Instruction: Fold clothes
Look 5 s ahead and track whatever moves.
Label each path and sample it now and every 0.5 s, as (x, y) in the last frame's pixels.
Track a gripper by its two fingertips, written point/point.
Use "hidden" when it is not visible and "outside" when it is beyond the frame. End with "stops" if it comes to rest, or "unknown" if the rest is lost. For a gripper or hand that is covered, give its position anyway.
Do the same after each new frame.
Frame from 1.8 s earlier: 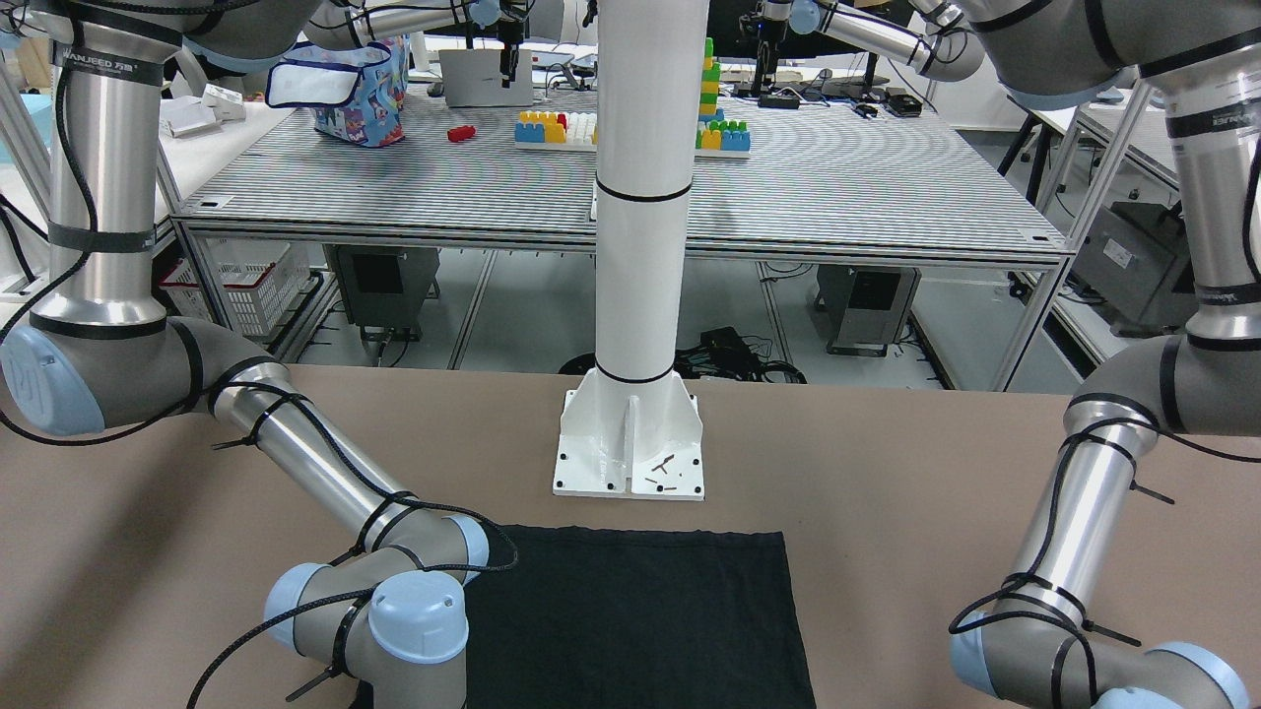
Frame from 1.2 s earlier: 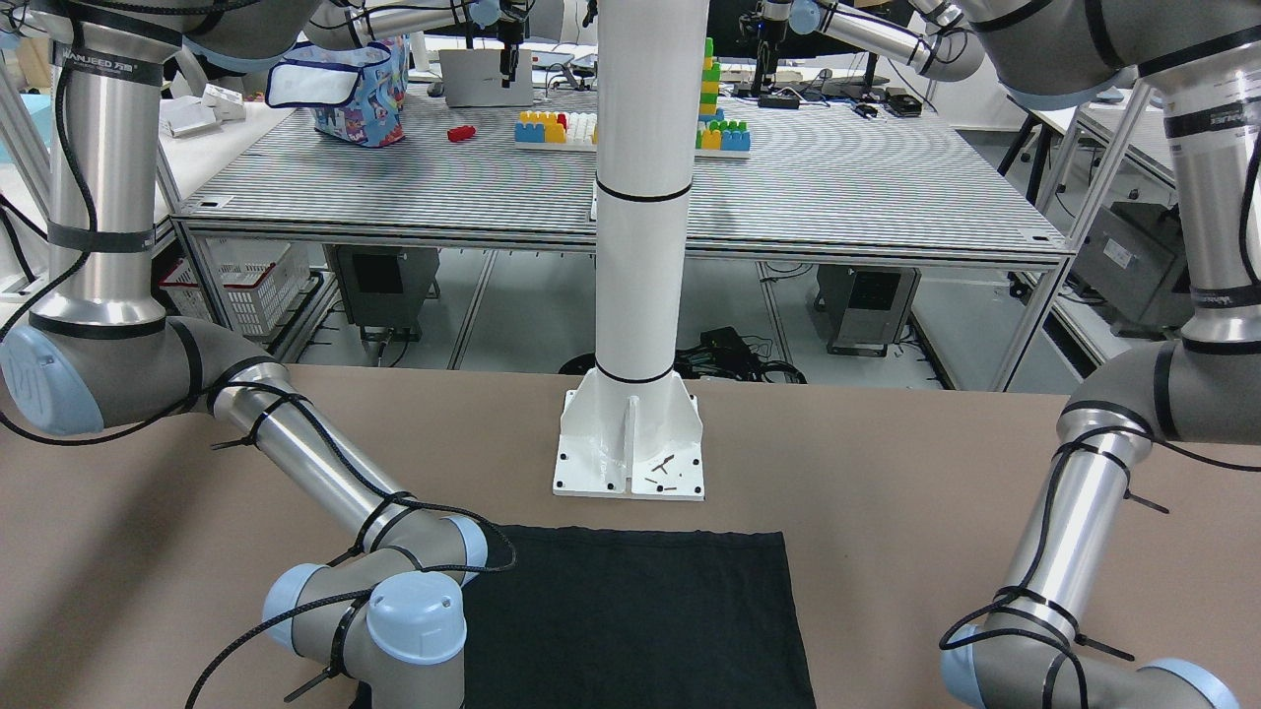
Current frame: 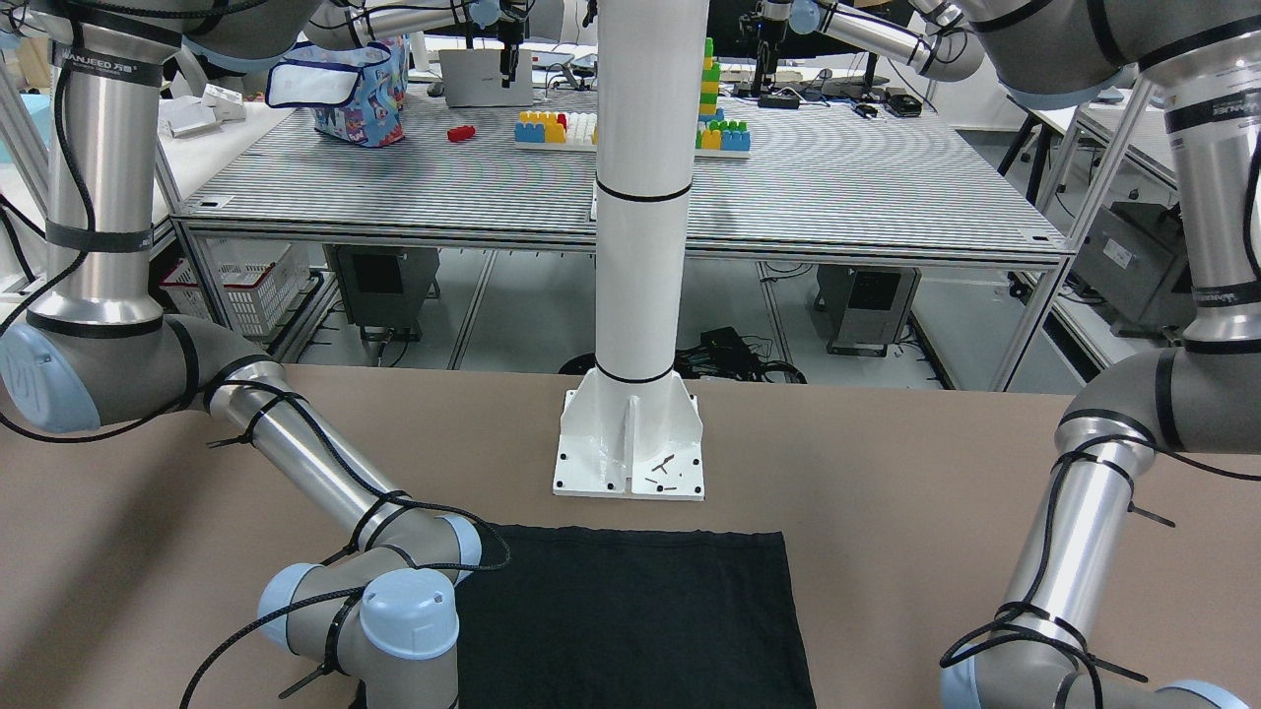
left gripper: outside outside outside outside outside outside outside (363, 591)/(435, 581) (358, 568)/(425, 561) (365, 542)/(417, 536) (386, 530)/(412, 525)
right gripper: outside outside outside outside outside outside outside (642, 628)/(723, 640) (638, 604)/(715, 617) (632, 583)/(708, 597) (629, 577)/(705, 592)

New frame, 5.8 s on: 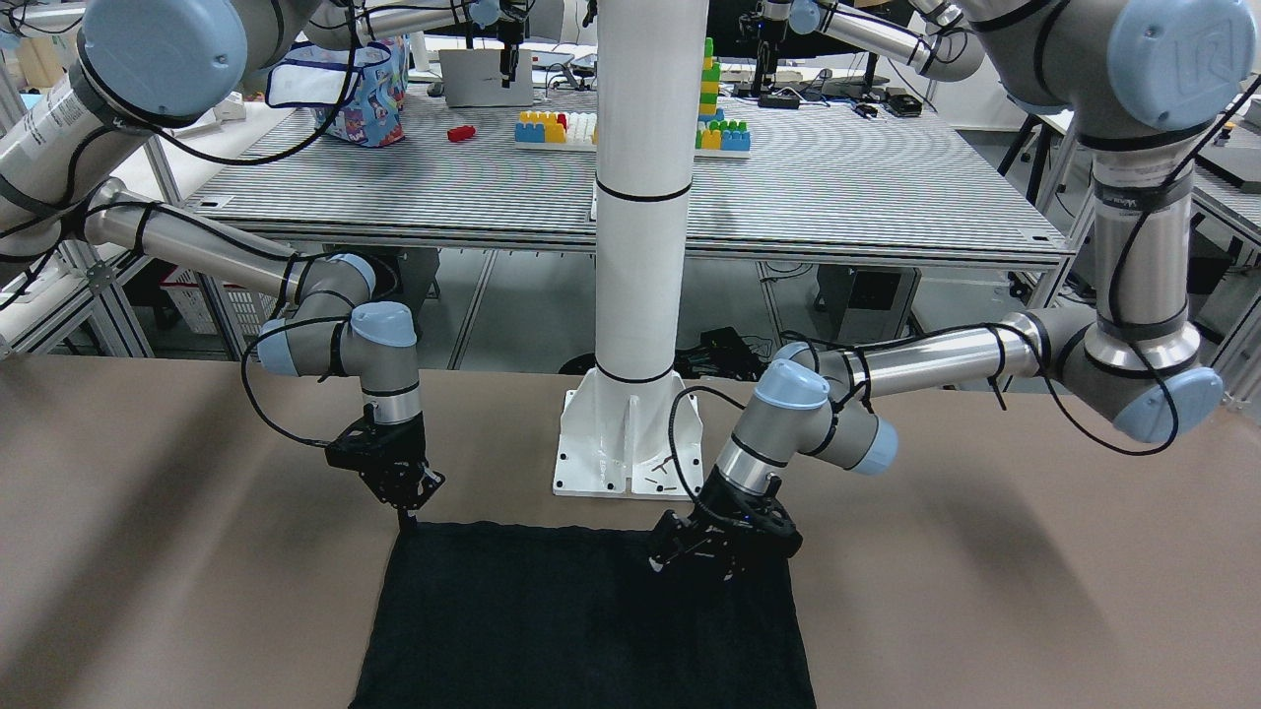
left gripper: (404, 530)/(410, 526) (409, 526)/(415, 523) (414, 522)/(420, 520) (413, 522)/(418, 520) (412, 521)/(418, 519) (414, 518)/(420, 516) (424, 507)/(430, 505) (443, 491)/(449, 489) (434, 526)/(439, 522) outside outside
right gripper: (654, 569)/(725, 581) (712, 543)/(754, 550) (763, 520)/(781, 522) (766, 526)/(784, 528) (769, 530)/(786, 532) (774, 528)/(784, 530) (779, 522)/(785, 524) (787, 515)/(793, 519) (792, 561)/(798, 565) outside outside

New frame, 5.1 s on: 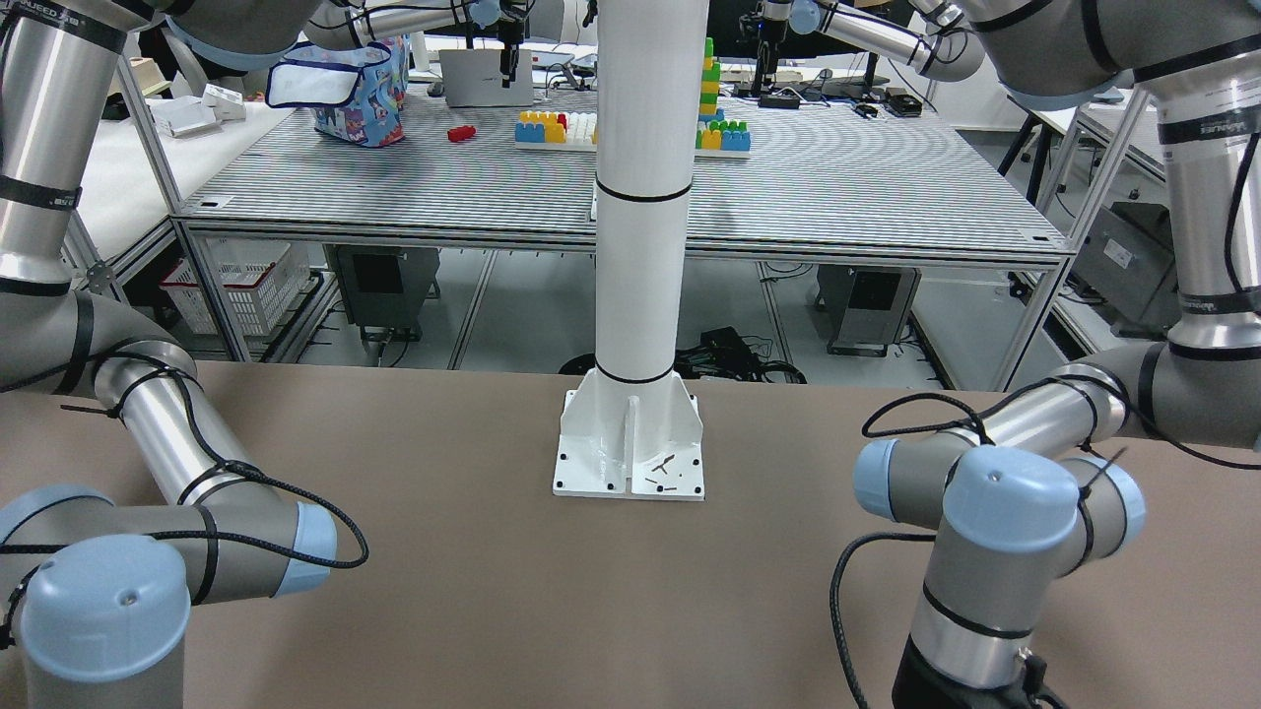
black cloth: hidden hidden hidden hidden hidden hidden hidden hidden (420, 683) (430, 676) (449, 661)
left gripper: outside outside outside outside outside outside outside outside (374, 644)/(382, 638) (383, 624)/(399, 618) (400, 583)/(432, 578)

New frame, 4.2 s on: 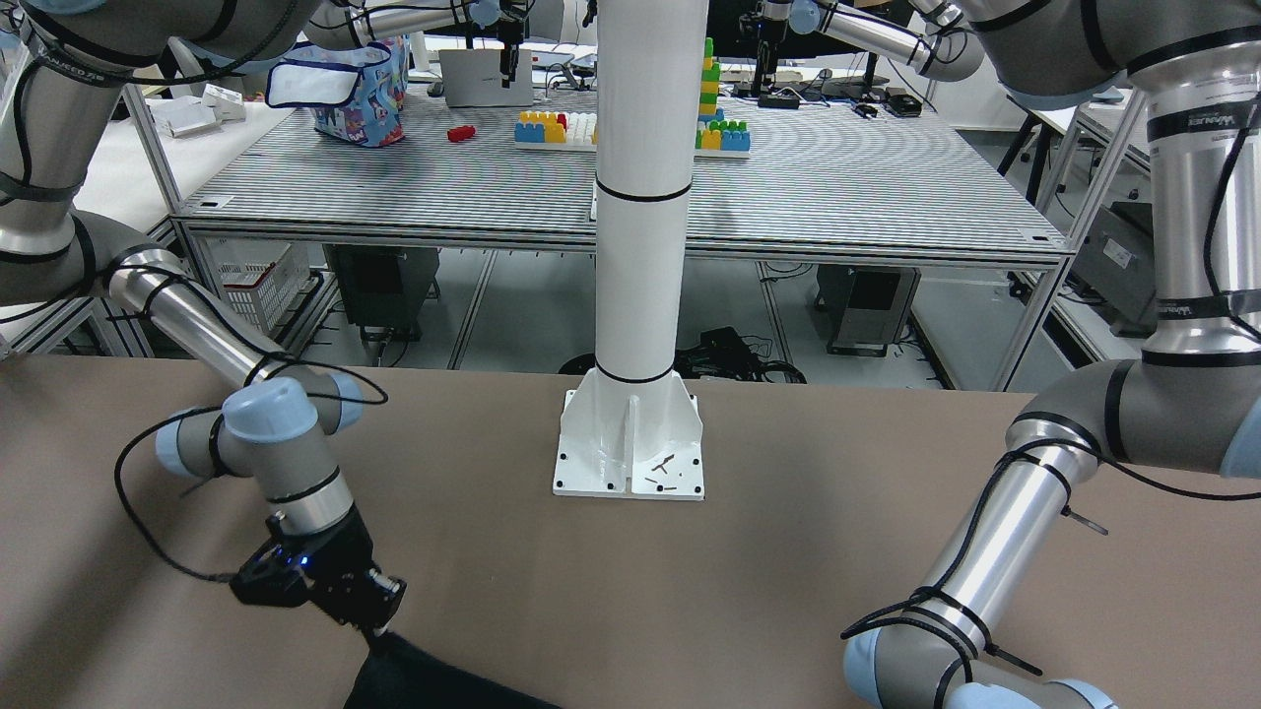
black cloth: (420, 683) (440, 669) (459, 654) (479, 639) (481, 638) (481, 639) (481, 640) (481, 640) (484, 639) (490, 638) (510, 643)
left gripper: (374, 644)/(382, 638) (392, 604)/(416, 598) (409, 563)/(449, 559) (426, 523)/(482, 519) (426, 528)/(485, 522) (425, 531)/(483, 527) (423, 534)/(481, 532) (422, 535)/(479, 533) (420, 538)/(477, 537) stops

